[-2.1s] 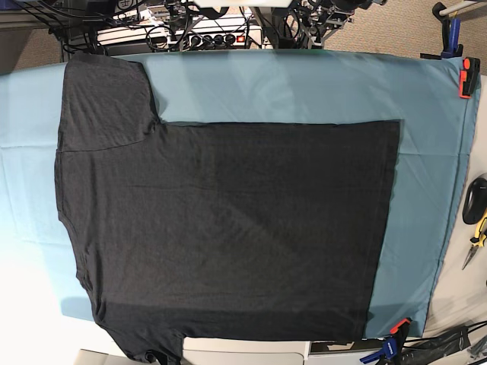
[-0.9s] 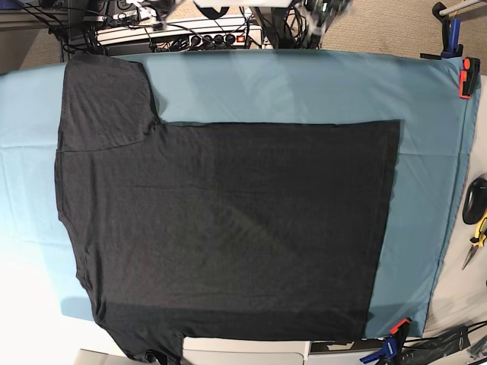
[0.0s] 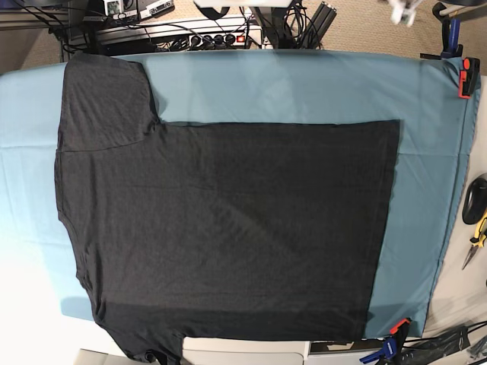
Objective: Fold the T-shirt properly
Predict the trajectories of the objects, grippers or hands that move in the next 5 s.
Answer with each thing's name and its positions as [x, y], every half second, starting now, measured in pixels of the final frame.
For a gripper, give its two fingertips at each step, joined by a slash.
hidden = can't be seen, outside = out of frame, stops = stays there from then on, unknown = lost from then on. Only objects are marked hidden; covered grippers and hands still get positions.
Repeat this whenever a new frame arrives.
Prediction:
robot's left gripper: outside [386, 6]/[385, 6] [395, 53]/[394, 53] [400, 80]/[399, 79] [401, 82]/[400, 82] [401, 85]/[400, 85] [403, 95]/[402, 94] [404, 98]/[403, 98] [405, 105]/[404, 104] [405, 105]/[404, 104] [429, 114]/[412, 110]
robot's right gripper: outside [123, 6]/[123, 6] [111, 64]/[111, 65] [75, 105]/[75, 105] outside [30, 132]/[30, 132] [49, 115]/[42, 108] [61, 97]/[56, 88] [70, 96]/[67, 87] [88, 97]/[82, 89] [89, 91]/[88, 90]

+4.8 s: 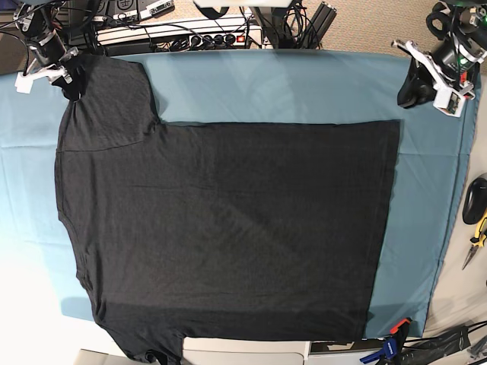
black T-shirt: [214, 221] [214, 221] [214, 221] [214, 221] [214, 221] [214, 221] [215, 221] [215, 219] [213, 207] [211, 192] [210, 182]
robot's left gripper: [408, 106]/[405, 105] [423, 118]/[408, 117] [402, 131]/[389, 131] [417, 135]/[403, 135] [402, 136]/[389, 136] [394, 134]/[388, 134] [394, 135]/[393, 135] [397, 130]/[396, 130] [390, 106]/[389, 106] [414, 90]/[413, 90] [413, 75]/[411, 75]
robot's right gripper: [88, 90]/[88, 90] [89, 91]/[89, 90] [89, 90]/[89, 90] [89, 90]/[89, 90] [89, 90]/[89, 90] [89, 91]/[89, 90] [91, 91]/[90, 91] [91, 73]/[90, 73] [73, 57]/[73, 57] [62, 40]/[62, 40] [57, 34]/[56, 34]

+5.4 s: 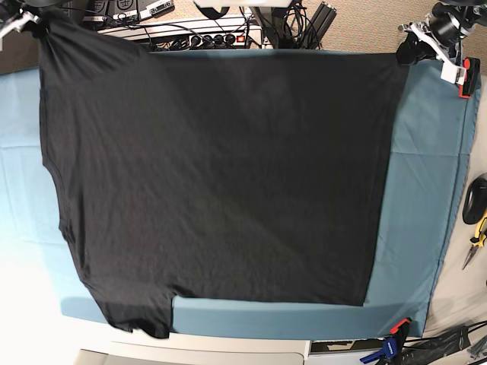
black T-shirt: [208, 175] [208, 174] [208, 175] [209, 188] [218, 205] [220, 210] [219, 214] [218, 217] [218, 220] stops
robot's left gripper: [406, 63]/[405, 63] [407, 65]/[406, 65] [401, 72]/[400, 72] [409, 116]/[408, 116] [387, 138]/[386, 137] [371, 157]/[370, 157] [381, 175]/[380, 175] [395, 180]/[394, 180] [395, 180]/[394, 180] [395, 181]/[394, 180] [399, 190]/[398, 190]
robot's right gripper: [49, 26]/[48, 26] [43, 30]/[42, 30] [51, 44]/[50, 43] [56, 110]/[56, 110] [96, 195]/[95, 195] [97, 205]/[96, 205] [89, 204]/[88, 204] [80, 203]/[79, 203] [76, 217]/[76, 216] [80, 222]/[79, 222] [80, 221]/[80, 221]

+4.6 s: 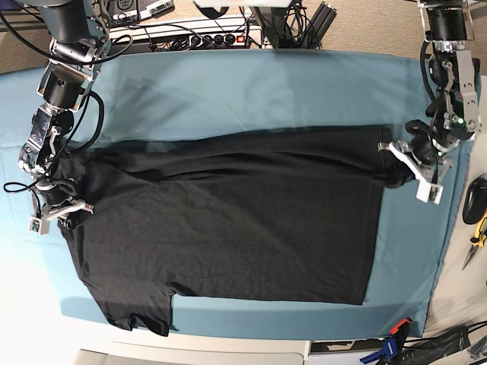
robot's left gripper: [396, 184]/[394, 184] [399, 191]/[398, 191] [374, 185]/[373, 184] [375, 195]/[372, 195] [398, 198]/[378, 194] [408, 180]/[389, 177] [409, 174]/[390, 171] [409, 174]/[391, 172] [410, 175]/[391, 172] [409, 173]/[391, 171] [406, 163]/[388, 163]
robot's right gripper: [80, 222]/[79, 221] [77, 220]/[76, 219] [76, 218]/[75, 217] [80, 211]/[74, 209] [59, 210]/[45, 202] [60, 155]/[55, 145] [45, 138]/[42, 127] [58, 143]/[56, 132] [71, 157]/[67, 147] [72, 156]/[68, 145] [72, 149]/[71, 148]

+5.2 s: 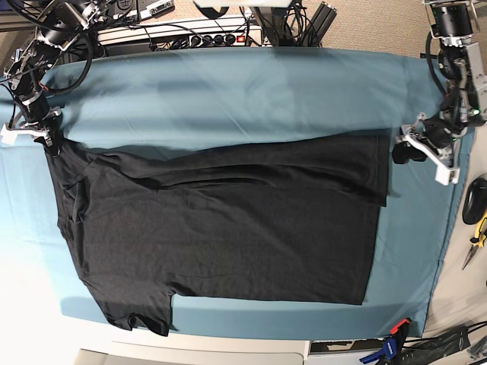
black T-shirt: [216, 226] [216, 226] [216, 226] [216, 226] [215, 223] [214, 219] [214, 212] [215, 194] [214, 173] [214, 164] [214, 163]
robot's left gripper: [416, 159]/[400, 161] [407, 156]/[393, 158] [394, 154]/[380, 155] [365, 150]/[361, 149] [370, 149]/[369, 149] [373, 149]/[372, 149] [371, 135]/[370, 135] [390, 115]/[389, 114] [389, 93]/[387, 93] [395, 86]/[394, 86] [392, 83]/[391, 83]
robot's right gripper: [69, 149]/[69, 148] [68, 148]/[67, 147] [68, 148]/[67, 147] [68, 148]/[68, 147] [58, 147]/[57, 146] [53, 147]/[52, 146] [59, 125]/[58, 124] [52, 92]/[52, 92] [51, 75]/[51, 74] [44, 77]/[44, 76] [44, 77]/[43, 77]

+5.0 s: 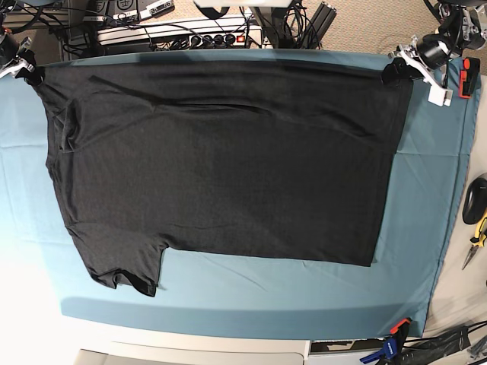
robot's left gripper: [392, 83]/[391, 83] [393, 84]/[386, 83] [402, 76]/[392, 74] [448, 101]/[435, 97] [469, 168]/[453, 162] [418, 187]/[404, 181] [422, 195]/[408, 189] [424, 194]/[409, 190] [420, 192]/[406, 189] stops
robot's right gripper: [44, 77]/[43, 77] [43, 80]/[37, 75] [41, 79]/[34, 75] outside outside [51, 272]/[39, 268] [67, 267]/[60, 259] [75, 254]/[67, 247] [52, 239]/[43, 230] [72, 228]/[63, 219] [74, 220]/[65, 212]

